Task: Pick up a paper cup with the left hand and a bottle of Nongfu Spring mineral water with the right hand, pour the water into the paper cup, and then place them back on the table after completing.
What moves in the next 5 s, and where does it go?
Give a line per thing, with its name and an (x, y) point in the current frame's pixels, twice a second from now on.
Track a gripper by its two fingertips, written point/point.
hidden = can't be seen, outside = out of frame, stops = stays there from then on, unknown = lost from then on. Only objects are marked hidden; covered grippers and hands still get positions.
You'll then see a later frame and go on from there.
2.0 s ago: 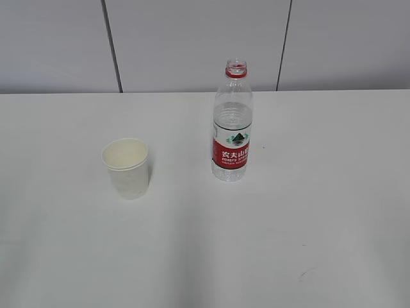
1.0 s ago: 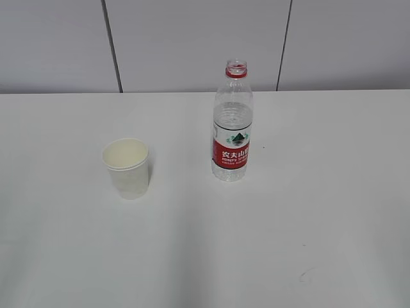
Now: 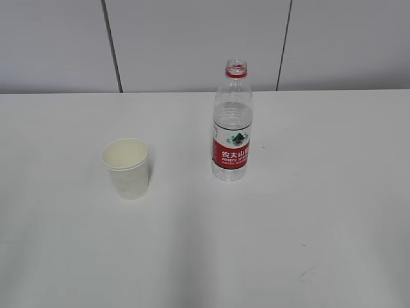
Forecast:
robot's left gripper: outside outside outside outside outside outside outside outside/(19, 124) (5, 141)/(40, 145) (39, 155)/(71, 161) (58, 164)/(87, 174)
robot's right gripper: outside outside outside outside outside outside outside outside outside outside (378, 135)/outside

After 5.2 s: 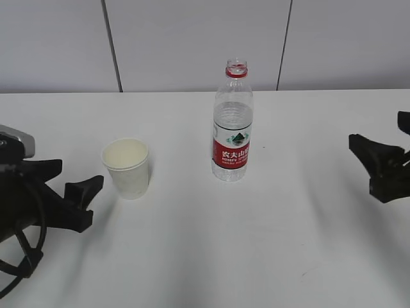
clear water bottle with red label: (232, 123) (232, 123) (232, 123) (232, 123) (232, 123) (232, 123) (232, 123) (232, 123) (231, 123) (223, 125) (222, 123)
robot's left gripper: (69, 170)/(97, 181) (79, 184)/(111, 200) (97, 172)/(128, 188) (115, 166)/(144, 179) (122, 166)/(147, 177) (125, 167)/(145, 176) stops
robot's right gripper: (353, 141)/(393, 120) (316, 158)/(349, 137) (306, 163)/(338, 142) (306, 163)/(337, 142) (306, 163)/(337, 141) (302, 160)/(332, 138) (263, 163)/(288, 144) (238, 154)/(259, 135) (224, 151)/(243, 132) (206, 153)/(222, 134) (210, 148)/(221, 136)

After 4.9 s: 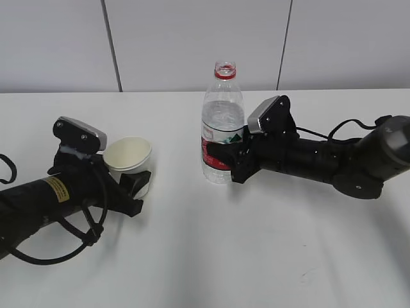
white paper cup: (129, 167) (136, 165) (144, 164) (147, 168) (150, 171) (152, 167) (153, 169) (154, 172) (155, 174) stops
clear water bottle with red label: (223, 125) (217, 113) (210, 101) (206, 101) (203, 101) (203, 96) (205, 98) (207, 99) (208, 100) stops
robot's left gripper: (127, 166)/(146, 176) (128, 169)/(147, 181) (144, 161)/(162, 174) (148, 161)/(165, 174) (148, 169)/(164, 183) (152, 163)/(167, 177) (152, 168)/(167, 181) (154, 169)/(169, 183) (154, 169)/(169, 183) (157, 172)/(170, 187) (157, 172)/(171, 186)
robot's right gripper: (209, 149)/(220, 137) (216, 134)/(226, 118) (211, 123)/(216, 103) (206, 125)/(207, 105) (208, 113)/(209, 93) (209, 107)/(206, 86) (213, 101)/(208, 80) (217, 101)/(210, 82) (217, 101)/(210, 82) (219, 100)/(211, 81) (220, 100)/(212, 81)

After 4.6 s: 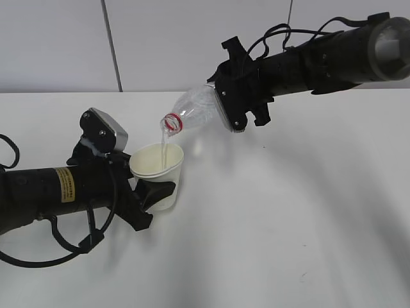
white paper cup: (157, 176) (157, 176) (157, 176) (157, 176) (157, 177) (157, 177) (157, 178) (157, 178) (157, 176) (145, 166) (133, 155)
clear water bottle with red label: (209, 101) (209, 101) (210, 102) (210, 102) (210, 102) (210, 101) (210, 101) (210, 101) (207, 100) (199, 88) (204, 86)
robot's left gripper: (157, 172)/(170, 187) (157, 172)/(171, 186) (157, 172)/(170, 187) (157, 172)/(170, 187) (157, 173)/(170, 187) (157, 173)/(170, 187) (157, 173)/(170, 187) (158, 174)/(171, 188) (158, 173)/(171, 187) (148, 163)/(162, 175) (133, 152)/(148, 162)
robot's right gripper: (220, 100)/(211, 81) (220, 100)/(212, 81) (221, 99)/(212, 81) (222, 99)/(213, 81) (222, 99)/(213, 81) (222, 99)/(213, 81) (222, 99)/(213, 81) (222, 99)/(213, 81) (222, 99)/(213, 81) (210, 103)/(210, 83) (207, 112)/(215, 95)

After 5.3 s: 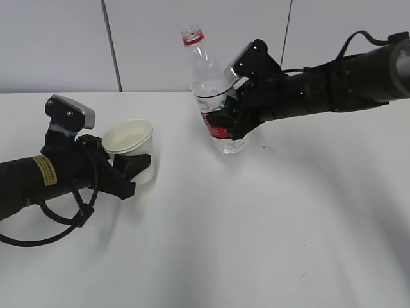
white paper cup: (129, 152) (137, 158) (136, 160) (138, 167) (137, 166) (132, 171) stops
clear water bottle with red label: (215, 93) (234, 100) (232, 111) (232, 114) (233, 124) (233, 124) (236, 120) stops
robot's left gripper: (132, 150)/(147, 160) (139, 157)/(154, 167) (137, 155)/(152, 167) (139, 165)/(154, 175) (136, 162)/(154, 174) (126, 166)/(145, 179) (116, 178)/(140, 194) (95, 187)/(121, 202) (53, 184)/(83, 194) (46, 157)/(77, 167) (31, 170)/(63, 181)
robot's right gripper: (213, 119)/(222, 106) (226, 128)/(236, 116) (220, 136)/(231, 124) (218, 141)/(228, 129) (215, 150)/(230, 130) (228, 154)/(242, 130) (244, 155)/(258, 132) (259, 156)/(274, 133) (289, 140)/(311, 125) (325, 117)/(354, 107) (354, 126)/(387, 120)

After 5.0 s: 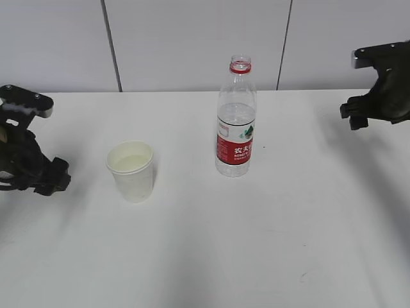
robot's left gripper: (31, 169)/(62, 180) (6, 159)/(42, 168) outside/(36, 154) outside/(3, 173) outside outside outside outside stops
robot's right gripper: (354, 125)/(387, 119) (352, 127)/(384, 120) (353, 116)/(385, 109) (373, 115)/(409, 109) (408, 154)/outside outside outside outside outside outside outside

